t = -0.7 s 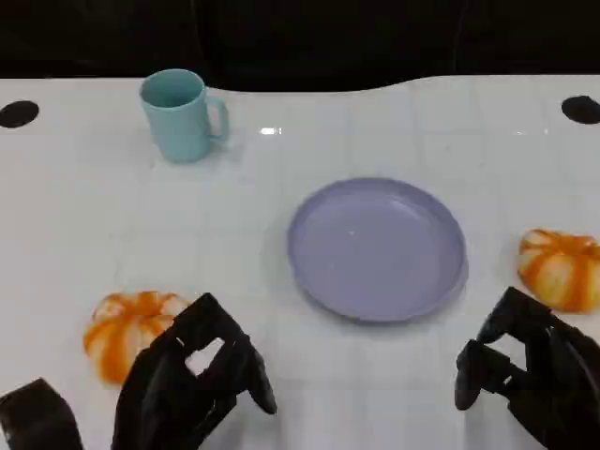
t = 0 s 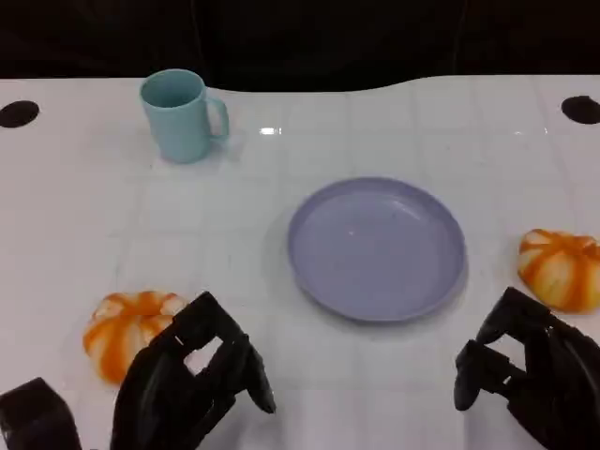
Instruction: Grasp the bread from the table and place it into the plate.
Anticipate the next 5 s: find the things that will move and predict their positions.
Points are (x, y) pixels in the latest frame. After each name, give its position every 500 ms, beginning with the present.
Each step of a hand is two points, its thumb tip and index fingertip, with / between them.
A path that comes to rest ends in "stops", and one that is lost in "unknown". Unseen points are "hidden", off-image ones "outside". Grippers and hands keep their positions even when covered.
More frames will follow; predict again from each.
orange-striped bread bun: (141, 337) (141, 337) (141, 337) (141, 337) (141, 337) (142, 337) (147, 332) (153, 325) (169, 310) (219, 271) (268, 232)
left robot hand: (272, 410)/(257, 361) (252, 395)/(251, 324) (232, 381)/(245, 287) (193, 368)/(221, 256) (161, 370)/(199, 258) (165, 361)/(192, 274) (174, 351)/(190, 287) (180, 345)/(190, 294) (198, 323)/(199, 280) (244, 286)/(247, 242) (290, 248)/(296, 204)

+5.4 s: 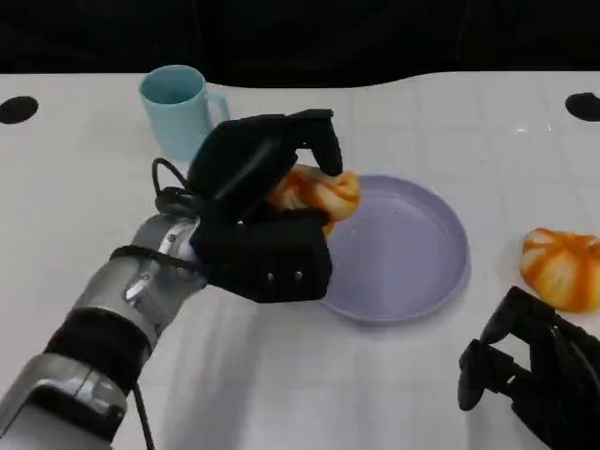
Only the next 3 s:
orange-striped bread bun: (307, 201) (367, 214) (367, 223) (393, 253) stops
left robot hand: (327, 217)/(335, 173) (382, 233)/(396, 190) (386, 243)/(409, 193) (379, 246)/(417, 160) (364, 260)/(400, 165) (339, 261)/(369, 194) (299, 303)/(281, 250)

